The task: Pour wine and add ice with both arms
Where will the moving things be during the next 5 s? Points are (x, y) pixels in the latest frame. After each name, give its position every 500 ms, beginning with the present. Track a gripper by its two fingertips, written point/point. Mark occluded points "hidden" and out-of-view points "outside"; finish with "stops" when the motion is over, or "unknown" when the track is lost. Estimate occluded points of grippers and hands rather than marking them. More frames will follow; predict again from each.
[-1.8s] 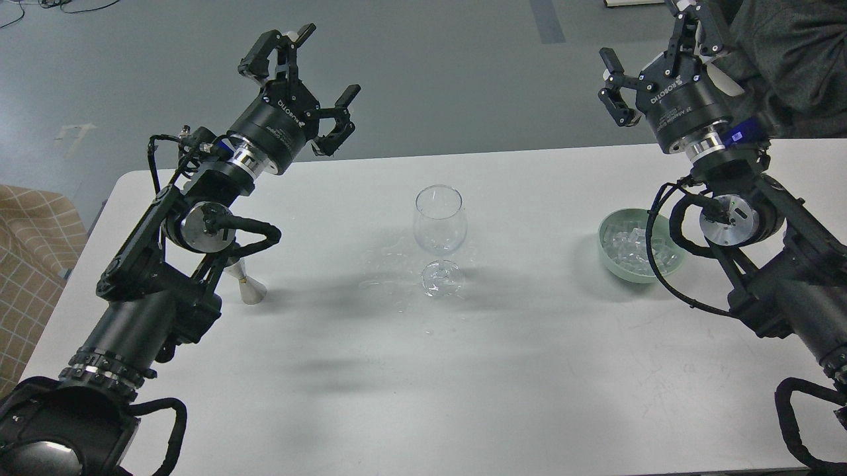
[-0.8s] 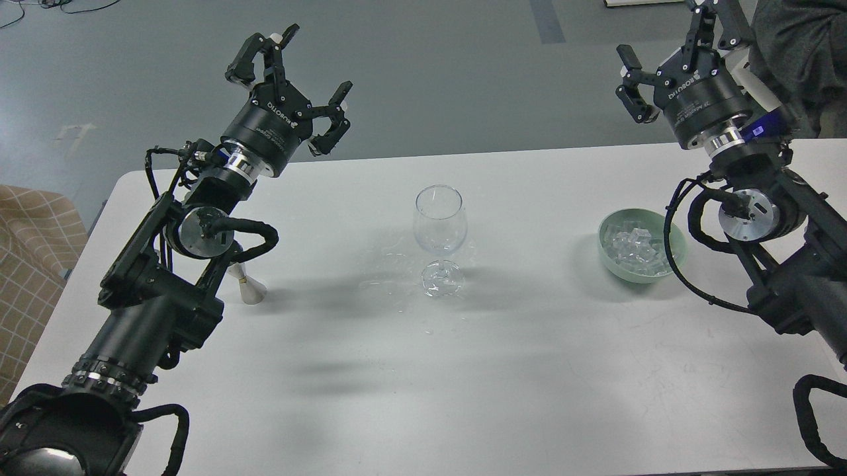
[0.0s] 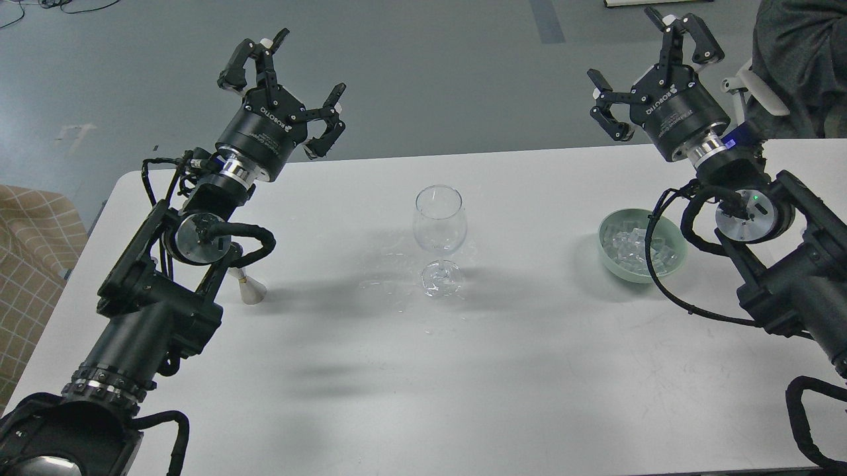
robot's left gripper: (285, 32)/(339, 82) (290, 36)/(342, 86) (295, 31)/(346, 84) (299, 31)/(348, 84) (230, 11)/(291, 67) (153, 109)/(225, 152) (135, 240)/(205, 269) (177, 287)/(237, 312) (208, 274)/(263, 296) (218, 264)/(270, 284) (226, 254)/(265, 269)
robot's right gripper: (648, 13)/(594, 71) (657, 6)/(599, 63) (656, 9)/(599, 65) (654, 10)/(597, 66) (654, 5)/(597, 62) (652, 9)/(596, 66) (649, 17)/(594, 73) (647, 19)/(593, 75) (646, 25)/(594, 81) (646, 33)/(594, 87) (641, 37)/(591, 92)

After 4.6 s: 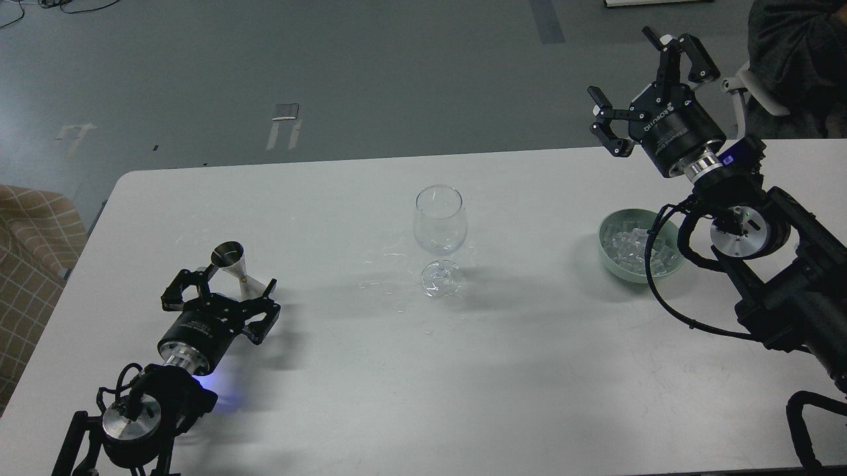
metal jigger: (240, 272) (240, 272) (242, 272) (246, 271) (254, 266) (255, 245) (265, 213) (294, 192) (321, 179) (350, 171) (372, 162)
robot's left gripper: (219, 260)/(270, 280) (227, 254)/(265, 269) (232, 251)/(268, 264) (239, 248)/(260, 256) (261, 249)/(263, 250) (262, 238)/(262, 238) (265, 202)/(265, 202) (304, 184)/(304, 184) (332, 173)/(332, 173) (360, 164)/(360, 164) (385, 162)/(385, 162)
robot's right gripper: (645, 34)/(594, 88) (641, 38)/(591, 92) (642, 38)/(592, 92) (643, 38)/(593, 92) (643, 38)/(593, 93) (643, 38)/(593, 93) (644, 40)/(593, 94) (644, 47)/(594, 101) (645, 52)/(595, 105) stops

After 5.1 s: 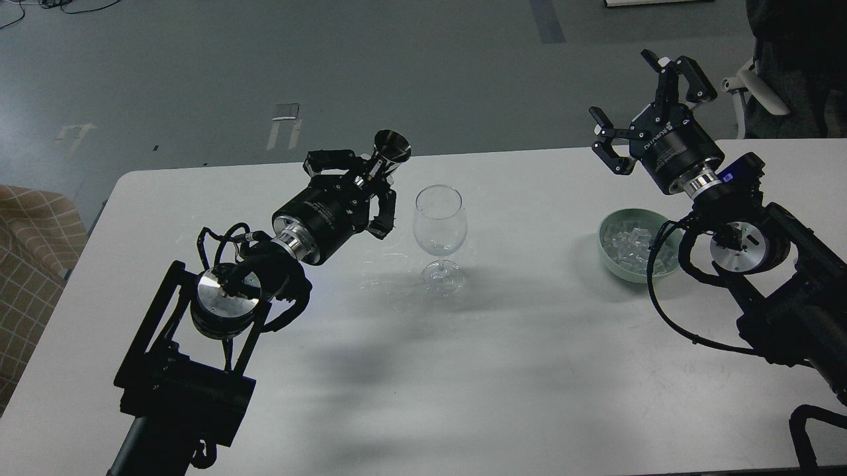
metal jigger: (377, 160) (396, 163) (400, 164) (405, 167) (406, 167) (408, 163) (408, 160) (405, 159) (406, 158) (413, 160) (403, 158)
robot's left gripper: (389, 158)/(389, 158) (405, 157)/(405, 157) (410, 160)/(410, 160) (412, 159)/(412, 159) (410, 158)/(410, 158) (414, 152)/(414, 152) (413, 147)/(413, 147) (413, 145)/(413, 145) (408, 141)/(408, 141) (418, 145)/(418, 145) (406, 143)/(406, 143)
robot's right gripper: (644, 56)/(595, 108) (643, 60)/(594, 111) (642, 60)/(593, 112) (641, 63)/(593, 115) (640, 66)/(592, 117) stops

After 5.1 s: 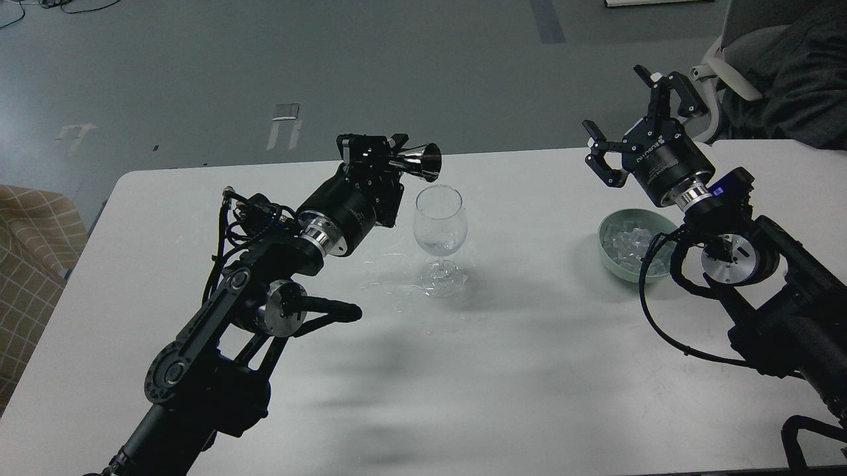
metal jigger: (401, 157) (394, 156) (394, 155) (395, 155) (405, 159) (399, 153) (350, 136) (259, 158) (244, 221) (248, 241) (252, 253)
robot's left gripper: (405, 142)/(405, 142) (396, 138)/(396, 138) (393, 138)/(393, 138) (389, 134)/(389, 134) (412, 137)/(412, 137) (418, 137)/(418, 137) (352, 102)/(352, 102) (252, 160)/(252, 160) (243, 217)/(257, 222) (241, 223)/(261, 231) (240, 225)/(268, 236)

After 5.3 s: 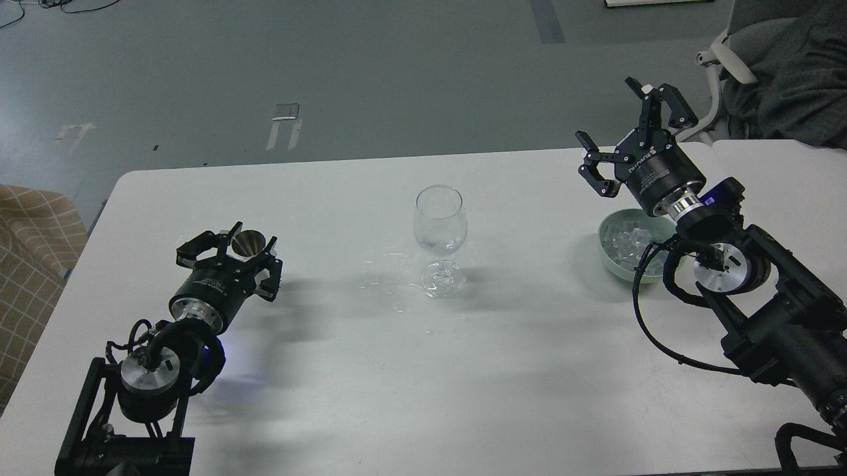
robot's left gripper: (238, 225)/(271, 239) (227, 224)/(279, 246) (223, 228)/(277, 250) (206, 261)/(259, 286) (96, 240)/(157, 275) (43, 62)/(110, 117) outside/(169, 56) outside/(206, 59) stops
robot's right gripper: (628, 84)/(581, 133) (628, 89)/(582, 138) (628, 89)/(582, 137) (630, 88)/(584, 136) (628, 80)/(582, 131) (629, 80)/(604, 135) (697, 91)/(705, 131) (694, 182)/(744, 176) (655, 224)/(681, 222) (627, 227)/(653, 225) (626, 237)/(646, 236)

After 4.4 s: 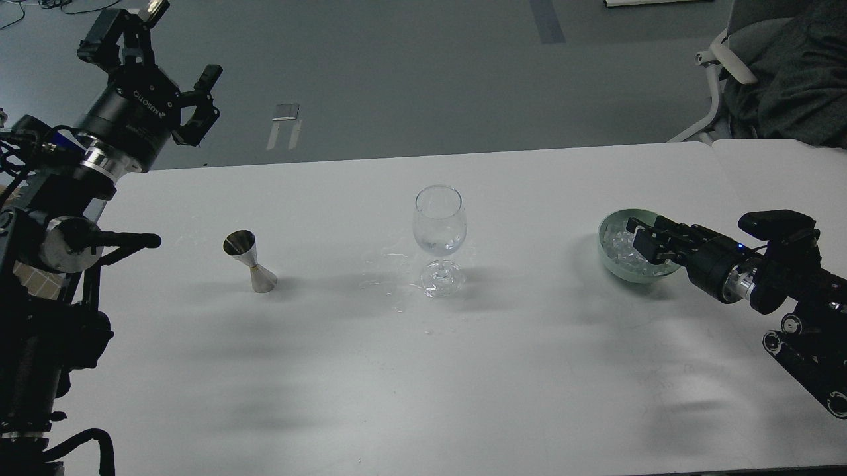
clear ice cube: (634, 237) (636, 235) (633, 225) (651, 131) (603, 67) (508, 111) (438, 146) (453, 161) (451, 177) (443, 223) (441, 245)
robot's right gripper: (628, 227)/(654, 225) (624, 237)/(647, 236) (631, 238)/(636, 238) (660, 153)/(665, 151) (546, 59)/(551, 55) (450, 150)/(455, 144) (430, 159)/(437, 152) (448, 177)/(454, 170) (446, 195)/(452, 188) (433, 208)/(452, 183) (420, 118)/(448, 95)

